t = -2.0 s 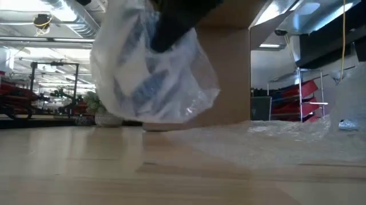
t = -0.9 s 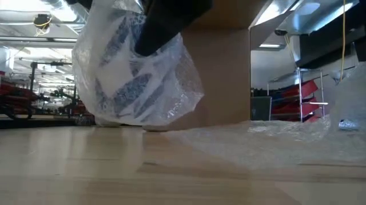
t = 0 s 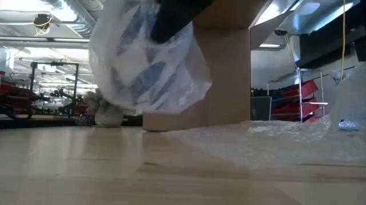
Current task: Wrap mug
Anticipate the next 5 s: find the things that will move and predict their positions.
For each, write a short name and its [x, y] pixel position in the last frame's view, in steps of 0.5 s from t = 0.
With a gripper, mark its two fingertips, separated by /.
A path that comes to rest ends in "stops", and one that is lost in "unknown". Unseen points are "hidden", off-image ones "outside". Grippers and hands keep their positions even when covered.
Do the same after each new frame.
bubble-wrapped blue patterned mug: [147, 56] [160, 16] hidden hidden hidden hidden hidden hidden hidden hidden hidden
bubble wrap sheet: [292, 136] [292, 136] [292, 136] [292, 136] [293, 137] [295, 141] stops
left gripper: [157, 42]/[150, 35] outside outside outside outside outside outside outside outside [198, 101]/[194, 98] [209, 126]/[204, 124]
right gripper: outside outside outside outside outside outside outside outside outside [345, 50]/[364, 52] [340, 79]/[363, 80]

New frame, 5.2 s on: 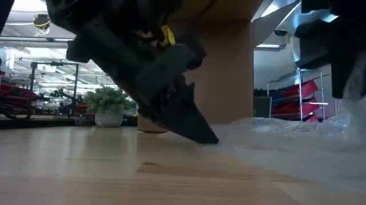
bubble wrap sheet: [295, 143] [264, 142] [241, 140] [221, 139] [208, 138] [206, 136] [206, 136] [206, 136] [200, 139] [194, 143] [193, 143]
left gripper: [216, 143]/[210, 141] [145, 142]/[139, 139] outside outside outside [120, 84]/[124, 81] [126, 114]/[130, 110] [132, 143]/[136, 140] [129, 144]/[133, 140] stops
right gripper: [337, 98]/[363, 99] [325, 56]/[333, 54] [336, 56]/[340, 53] [353, 65]/[356, 63] [348, 58]/[351, 56] [311, 27]/[316, 24] outside outside outside outside outside

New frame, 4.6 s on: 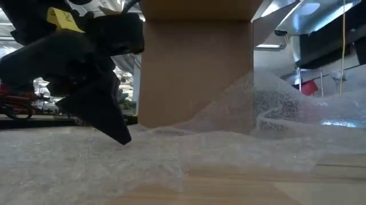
bubble wrap sheet: [193, 143] [193, 143] [190, 146] [188, 147] [185, 148] [183, 149] [182, 149] [181, 150] [181, 149] [182, 149] [187, 150]
green mug: hidden hidden hidden hidden hidden [249, 100] [241, 102] [238, 102] [236, 102] stops
left gripper: [125, 144]/[130, 140] [129, 143]/[134, 139] [127, 146]/[132, 142] [121, 147]/[126, 143] [114, 148]/[121, 144] [108, 149]/[116, 145] [105, 150]/[114, 146] [89, 152]/[100, 150] [77, 154]/[91, 151] [73, 154]/[87, 152] [55, 149]/[72, 146]
right gripper: outside outside outside outside outside [259, 77]/[264, 74] [246, 70]/[264, 76] [288, 76]/[298, 73] [336, 111]/[340, 106] [365, 137]/[365, 131] outside

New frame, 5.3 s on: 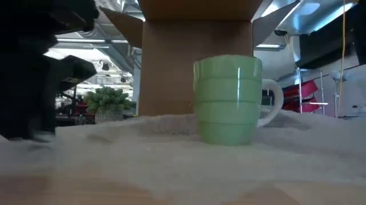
bubble wrap sheet: [193, 151] [186, 161] [186, 162] [191, 162] [198, 160] [214, 149] [220, 144] stops
green mug: [232, 100] [230, 97] [235, 97] [246, 96] [256, 95] [256, 95] [256, 95] [255, 96] [255, 96] [257, 96] [259, 96]
left gripper: [29, 140]/[49, 137] [25, 126]/[38, 125] [44, 125]/[57, 124] [76, 118]/[85, 115] [111, 110]/[116, 106] [155, 94]/[160, 90] [182, 83]/[186, 78] [195, 43]/[198, 38] [214, 10]/[216, 6] [237, 48]/[239, 43] [237, 48]/[239, 43]
right gripper: outside outside outside outside outside [304, 20]/[303, 15] [251, 35]/[248, 30] [231, 50]/[229, 47] [230, 56]/[228, 52] [238, 52]/[236, 49] [233, 41]/[240, 38]

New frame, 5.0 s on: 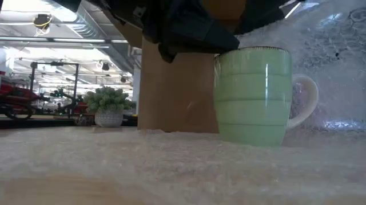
green mug: [259, 96] [259, 96] [263, 95] [265, 95] [264, 95] [265, 94] [266, 94] [270, 94] [273, 93] [277, 93] [279, 94]
left gripper: [237, 48]/[239, 43] [239, 44]/[242, 39] [247, 35]/[250, 29] [237, 56]/[240, 50] [238, 54]/[240, 49] [239, 53]/[241, 48] [238, 50]/[240, 45] [250, 46]/[252, 41] [251, 49]/[253, 44] [252, 53]/[254, 48] [247, 51]/[250, 45]
right gripper: [233, 41]/[240, 38] [258, 34]/[263, 31] [259, 46]/[254, 38] [256, 44]/[250, 35] [251, 41]/[247, 37] [246, 47]/[242, 42] [251, 39]/[247, 36] [252, 52]/[247, 48] outside outside outside

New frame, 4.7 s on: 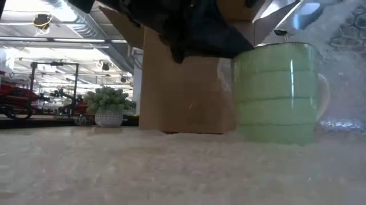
green mug: [278, 93] [280, 94] [281, 95] stops
left gripper: [252, 55]/[254, 50] [243, 48]/[246, 42] [229, 59]/[233, 53] [229, 64]/[233, 58] [250, 53]/[253, 46] [254, 50]/[257, 43] [257, 51]/[260, 45] [261, 52]/[264, 47] stops
right gripper: outside outside [283, 31]/[288, 33] [275, 44]/[281, 45] [268, 56]/[274, 57] [267, 50]/[272, 51] [266, 53]/[272, 55] [265, 60]/[272, 61] [274, 48]/[280, 49] [262, 36]/[258, 32] [267, 54]/[273, 55]

